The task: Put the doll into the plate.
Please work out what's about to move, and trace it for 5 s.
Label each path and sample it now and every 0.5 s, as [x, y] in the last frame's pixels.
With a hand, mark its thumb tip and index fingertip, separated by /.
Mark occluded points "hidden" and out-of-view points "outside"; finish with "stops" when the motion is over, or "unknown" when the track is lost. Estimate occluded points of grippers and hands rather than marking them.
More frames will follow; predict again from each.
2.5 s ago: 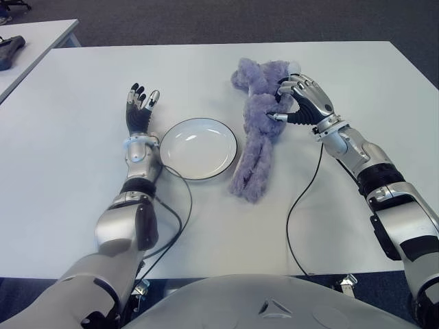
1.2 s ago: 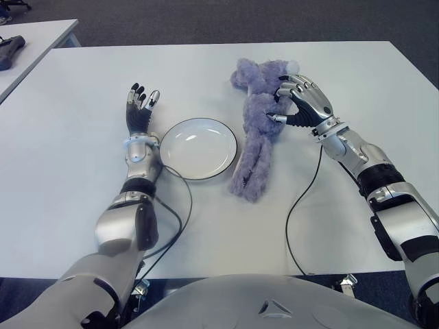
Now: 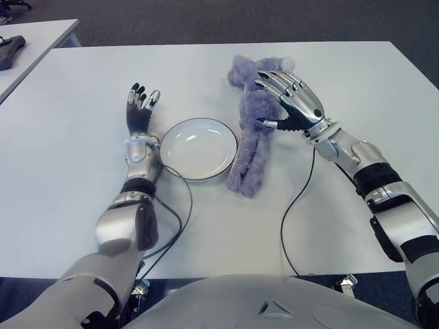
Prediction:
right robot hand: [257, 121]/[255, 82] [253, 120]/[249, 81] [250, 120]/[245, 80] [250, 120]/[244, 81] [248, 120]/[242, 81] [241, 121]/[235, 85] [236, 119]/[231, 89] [233, 115]/[230, 93] [238, 108]/[234, 97] [242, 103]/[238, 96] [243, 99]/[240, 93]

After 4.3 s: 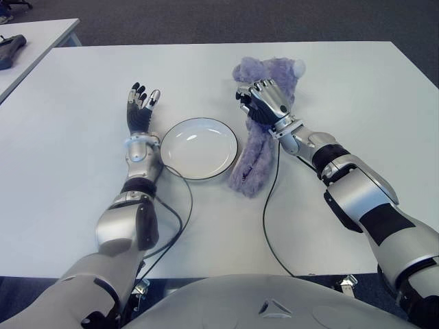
purple plush bunny doll: [265, 115] [267, 112] [268, 112] [268, 112] [268, 112] [270, 111] [272, 110] [278, 111] [283, 112] stops
right robot hand: [241, 104]/[237, 98] [242, 100]/[239, 93] [244, 98]/[241, 92] [237, 103]/[239, 81] [231, 109]/[237, 69] [233, 109]/[236, 69] [234, 110]/[236, 71] [242, 114]/[241, 76] [249, 117]/[244, 81] stops

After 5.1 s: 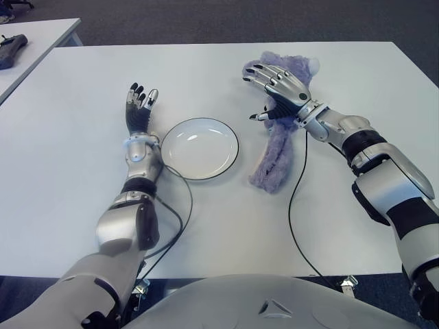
right robot hand: [250, 118]/[243, 79] [250, 115]/[244, 77] [251, 107]/[242, 68] [253, 101]/[243, 61] [259, 102]/[251, 60] [263, 107]/[256, 65] [267, 115]/[260, 76] [271, 124]/[264, 90] [273, 129]/[266, 101] [270, 131]/[265, 104] [266, 131]/[263, 106]

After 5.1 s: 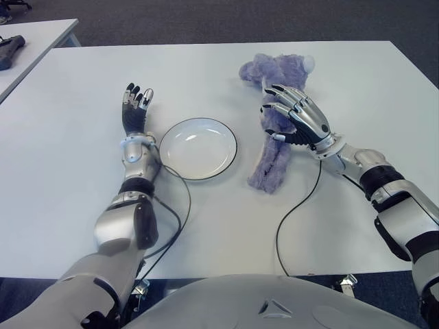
right robot hand: [265, 131]/[262, 106] [259, 130]/[261, 114] [253, 130]/[262, 119] [249, 130]/[270, 124] [248, 133]/[268, 123] [248, 138]/[252, 109] [257, 138]/[253, 101] [263, 140]/[254, 102] [267, 139]/[252, 105] [272, 140]/[252, 107] [277, 141]/[254, 110]

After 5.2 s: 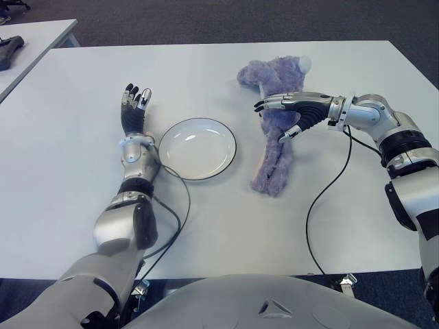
purple plush bunny doll: [278, 115] [279, 115] [281, 119] [286, 126] [291, 133] [296, 139] [311, 136] stops
right robot hand: [279, 141]/[254, 110] [280, 142]/[255, 112] [285, 144]/[257, 117] [288, 149]/[259, 128] [286, 152]/[259, 139] [283, 156]/[259, 151] [278, 160]/[255, 153] [274, 160]/[252, 147] [267, 155]/[246, 137] [263, 138]/[245, 113] [267, 111]/[261, 65]

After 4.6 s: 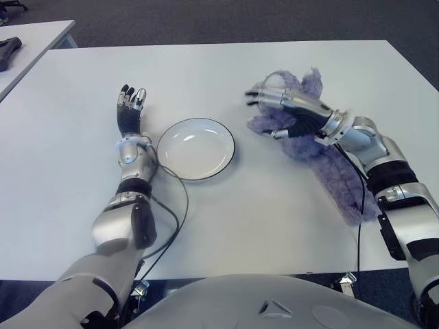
right robot hand: [263, 132]/[246, 104] [268, 106]/[264, 56] [269, 100]/[269, 49] [271, 94]/[274, 44] [278, 89]/[282, 42] [287, 88]/[293, 44] [292, 90]/[297, 53] [297, 91]/[300, 61] [302, 89]/[302, 70] [308, 87]/[305, 76] [315, 82]/[312, 74]

